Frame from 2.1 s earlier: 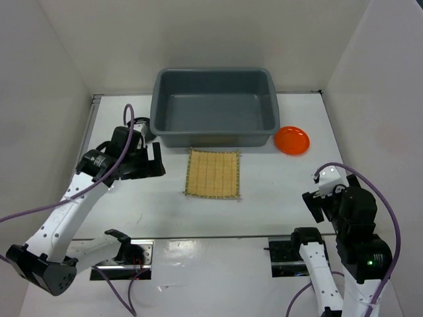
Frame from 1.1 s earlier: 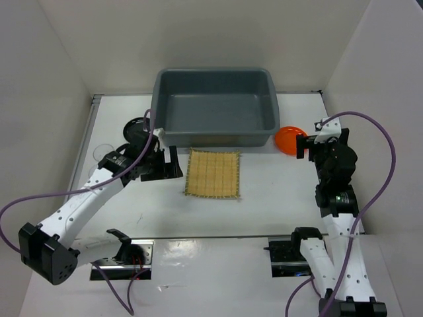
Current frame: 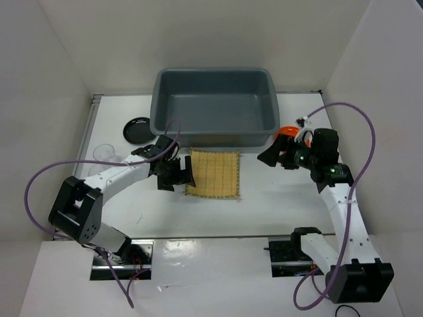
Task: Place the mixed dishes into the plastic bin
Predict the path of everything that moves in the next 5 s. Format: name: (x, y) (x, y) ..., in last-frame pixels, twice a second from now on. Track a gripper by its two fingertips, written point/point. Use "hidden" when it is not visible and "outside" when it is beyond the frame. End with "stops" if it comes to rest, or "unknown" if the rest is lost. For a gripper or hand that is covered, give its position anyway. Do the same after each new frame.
yellow woven bamboo mat: (213, 174) (213, 174) (213, 174) (216, 170) (215, 163) (223, 148) (228, 103) (227, 96) (234, 108) (235, 107) (232, 109)
robot's left gripper: (174, 189)/(195, 185) (175, 183)/(194, 176) (182, 185)/(198, 177) (195, 185)/(208, 178) (204, 192)/(217, 186) (194, 188)/(211, 185) (171, 174)/(188, 169) (165, 180)/(182, 174) (165, 184)/(182, 175) (165, 184)/(182, 174) (166, 177)/(183, 167)
robot's right gripper: (258, 155)/(274, 157) (242, 174)/(255, 186) (234, 173)/(247, 187) (223, 170)/(235, 180) (229, 173)/(229, 174) (241, 171)/(242, 171) (244, 98)/(245, 98) (240, 95)/(240, 95) (247, 105)/(248, 106) (249, 105)/(258, 110) (284, 81)/(299, 95)

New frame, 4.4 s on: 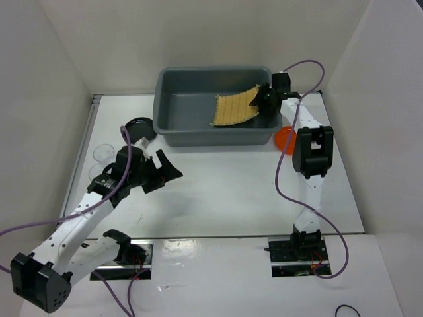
yellow woven bamboo mat: (236, 107) (233, 109) (230, 110) stops
orange plate: (292, 141) (292, 141) (292, 141) (292, 141) (291, 141) (285, 141) (304, 116) (269, 79) (226, 101) (220, 111) (224, 114)
robot's left gripper: (164, 183)/(181, 173) (166, 179)/(183, 169) (165, 177)/(182, 167) (158, 183)/(173, 171) (156, 187)/(170, 174) (156, 189)/(171, 176) (156, 190)/(170, 177) (155, 188)/(170, 175) (150, 187)/(164, 175) (151, 186)/(165, 174) (133, 147)/(153, 134)
robot's right gripper: (251, 104)/(258, 109) (260, 94)/(274, 105) (329, 113)/(340, 127) (315, 128)/(327, 139) (302, 138)/(314, 147) (297, 143)/(298, 144) (318, 139)/(318, 139) (276, 48)/(276, 48) (236, 109)/(236, 109) (234, 105)/(237, 105) (241, 90)/(259, 88)

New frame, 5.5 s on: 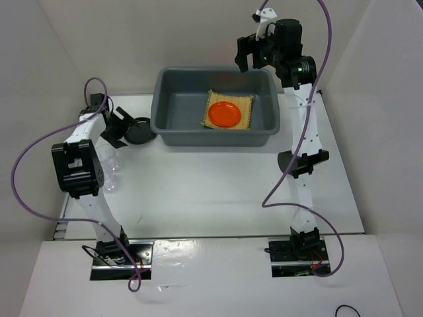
black plate: (140, 131) (141, 129) (145, 125) (142, 121) (141, 69) (203, 71) (228, 100) (225, 112) stops
robot's left gripper: (126, 144)/(138, 128) (122, 141)/(134, 126) (132, 134)/(133, 133) (132, 131)/(132, 131) (111, 75)/(111, 74) (190, 77)/(190, 77) (215, 105)/(215, 105) (210, 116)/(210, 115) (189, 90)/(206, 80) (118, 116)/(139, 104) (107, 154)/(126, 141)
robot's right gripper: (236, 58)/(258, 49) (248, 60)/(271, 51) (253, 67)/(277, 58) (258, 67)/(282, 58) (261, 66)/(286, 57) (268, 61)/(295, 51) (274, 58)/(303, 49) (279, 55)/(310, 47) (277, 57)/(306, 49) (224, 78)/(247, 65) (211, 86)/(233, 71)

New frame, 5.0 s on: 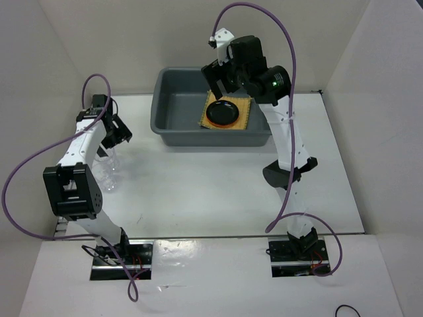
clear plastic cup: (106, 157) (106, 157) (103, 107) (164, 80) (179, 115) (179, 121) stops
clear plastic cup: (103, 177) (103, 177) (103, 177) (103, 177) (103, 177) (103, 177) (103, 177) (103, 177) (103, 176) (96, 137) (105, 93)
robot's left gripper: (107, 154)/(126, 141) (110, 158)/(127, 146) (112, 107)/(113, 106) (169, 68)/(170, 68) (187, 117)/(188, 116) (177, 118)/(195, 115) (95, 104)/(117, 88) (90, 163)/(109, 146) (103, 174)/(119, 160) (109, 158)/(109, 158) (114, 58)/(114, 58)
robot's right gripper: (210, 86)/(232, 71) (218, 86)/(241, 70) (218, 88)/(241, 72) (224, 89)/(248, 74) (228, 88)/(252, 73) (225, 87)/(249, 71) (208, 89)/(230, 73) (204, 88)/(227, 72) (206, 93)/(228, 76) (210, 92)/(232, 76) (218, 92)/(241, 75)

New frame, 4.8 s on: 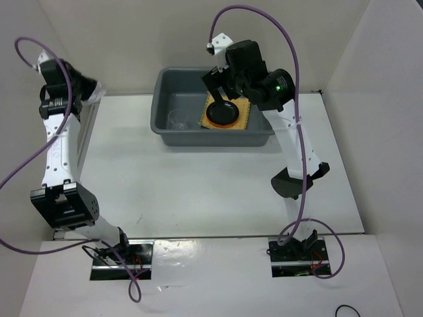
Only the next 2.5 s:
clear plastic cup: (91, 91) (135, 95) (179, 100) (182, 107) stops
robot's left gripper: (96, 80)/(96, 80) (188, 73)/(188, 73) (185, 98)/(185, 98) (176, 103)/(194, 100) (124, 45)/(149, 33) (110, 128)/(137, 121)
robot's right gripper: (214, 93)/(237, 76) (239, 85)/(265, 70) (250, 84)/(277, 70) (246, 85)/(272, 71) (258, 89)/(285, 75) (295, 155)/(324, 140)

